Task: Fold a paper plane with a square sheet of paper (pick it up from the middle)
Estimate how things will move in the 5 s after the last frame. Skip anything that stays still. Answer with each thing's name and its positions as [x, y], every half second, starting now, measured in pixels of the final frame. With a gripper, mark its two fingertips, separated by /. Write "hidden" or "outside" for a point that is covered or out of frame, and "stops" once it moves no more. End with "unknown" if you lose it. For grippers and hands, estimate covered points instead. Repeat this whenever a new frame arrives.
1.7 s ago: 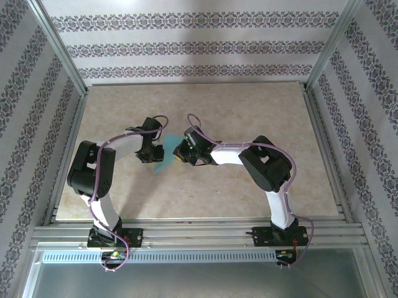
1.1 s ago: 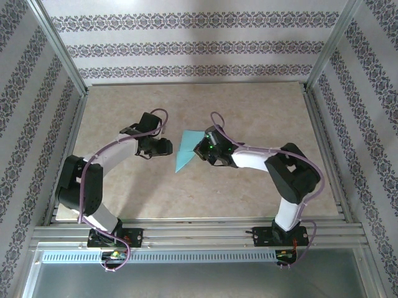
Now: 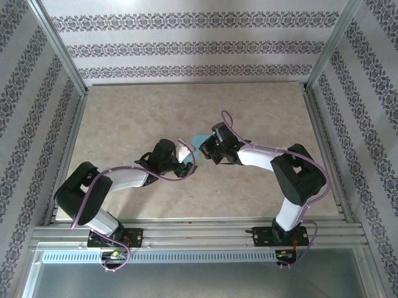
robot's left gripper: [187, 155]/[196, 165] [187, 155]/[194, 163] [187, 156]/[193, 163] [189, 156]/[193, 161] [188, 155]/[194, 161] [188, 154]/[192, 158] [191, 156]/[192, 157] [194, 162]/[195, 164] stops
robot's right gripper: [200, 151]/[201, 151] [199, 149]/[200, 150] [199, 150]/[199, 151] [198, 151]/[198, 152] [198, 151]/[198, 152] [198, 151]/[198, 152] [196, 148]/[200, 155] [213, 138]/[220, 149] [218, 141]/[227, 150] [216, 140]/[224, 149] [208, 144]/[215, 150]

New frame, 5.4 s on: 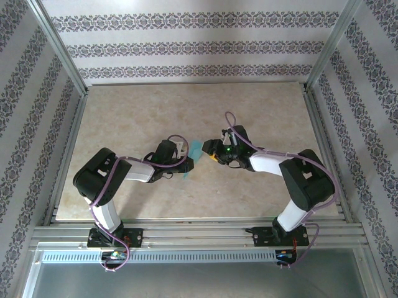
robot's right gripper: [202, 149]/[209, 155] [192, 148]/[198, 153] [189, 151]/[195, 156] [188, 152]/[194, 156] [188, 151]/[193, 155] [187, 152]/[193, 156] [188, 152]/[193, 156] [188, 151]/[193, 156] [204, 136]/[213, 141] [204, 145]/[211, 150] [196, 146]/[204, 152]

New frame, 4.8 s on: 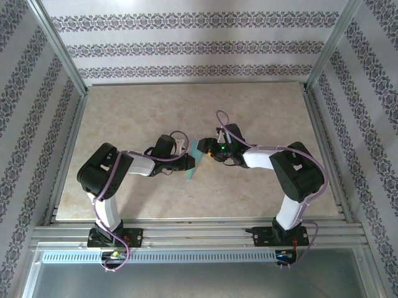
robot's left gripper: [195, 164]/[196, 164] [195, 164]/[196, 163] [194, 163]/[197, 163] [190, 160]/[196, 159] [191, 163]/[199, 164] [198, 165]/[207, 172] [195, 165]/[201, 171] [196, 165]/[200, 169] [198, 167]/[199, 167] stops
robot's right gripper: [198, 147]/[206, 152] [196, 146]/[204, 152] [196, 146]/[204, 152] [198, 147]/[206, 153] [198, 147]/[206, 153] [199, 147]/[206, 153] [199, 147]/[206, 153] [199, 147]/[207, 153] [199, 147]/[207, 153] [198, 144]/[209, 153] [209, 136]/[221, 148]

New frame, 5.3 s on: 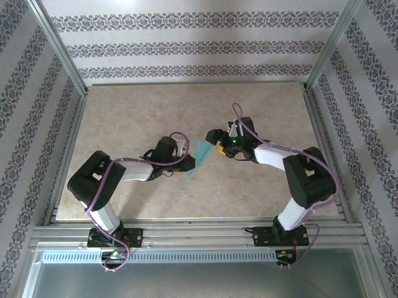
robot's left gripper: [196, 163]/[196, 163] [195, 165]/[195, 165] [193, 165]/[193, 164] [192, 164]/[195, 163] [186, 160]/[193, 160] [189, 162]/[197, 166] [189, 161]/[195, 165] [191, 162]/[193, 164] [193, 162]/[193, 163] [192, 164]/[192, 165] [193, 168]/[194, 169]
robot's right gripper: [206, 139]/[217, 148] [192, 146]/[202, 153] [188, 146]/[197, 152] [188, 145]/[198, 151] [189, 144]/[198, 150] [189, 144]/[199, 151] [191, 145]/[201, 152] [191, 146]/[201, 153] [192, 145]/[202, 152] [194, 146]/[201, 151] [205, 132]/[214, 138]

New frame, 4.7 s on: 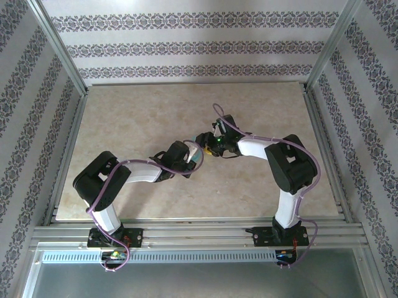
light blue folded paper: [196, 153] [203, 158] [207, 161] stops
robot's left gripper: [193, 164]/[193, 165] [196, 172]/[196, 172] [200, 176]/[200, 176] [200, 176]/[200, 176] [198, 174]/[201, 177] [198, 174]/[199, 175] [198, 174]/[198, 175] stops
robot's right gripper: [196, 144]/[204, 149] [214, 135]/[223, 141] [201, 147]/[205, 148] [204, 155]/[209, 156] [205, 156]/[210, 157] [205, 156]/[210, 157] [203, 152]/[210, 155] [205, 152]/[211, 155] [205, 153]/[211, 155] [202, 148]/[211, 152] [211, 138]/[220, 144]

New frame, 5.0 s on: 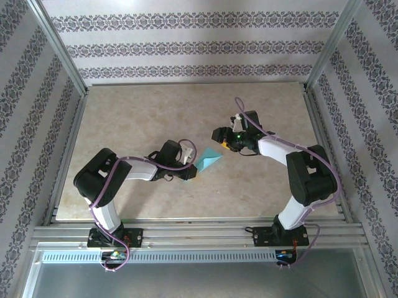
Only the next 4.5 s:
light blue folded paper: [206, 161] [200, 161] [197, 160] [195, 159] [195, 158] [195, 158] [195, 157] [195, 157] stops
robot's left gripper: [197, 173]/[197, 173] [196, 169]/[197, 169] [194, 167]/[194, 167] [194, 167]/[194, 167] [194, 166]/[195, 166] [194, 166]/[194, 166] [194, 166]/[194, 166] [193, 166]/[195, 165] [190, 168]/[192, 167] [190, 168]/[191, 168]
robot's right gripper: [211, 138]/[220, 144] [202, 147]/[210, 151] [194, 155]/[202, 159] [190, 153]/[197, 157] [188, 152]/[195, 156] [189, 150]/[196, 154] [191, 156]/[197, 159] stops

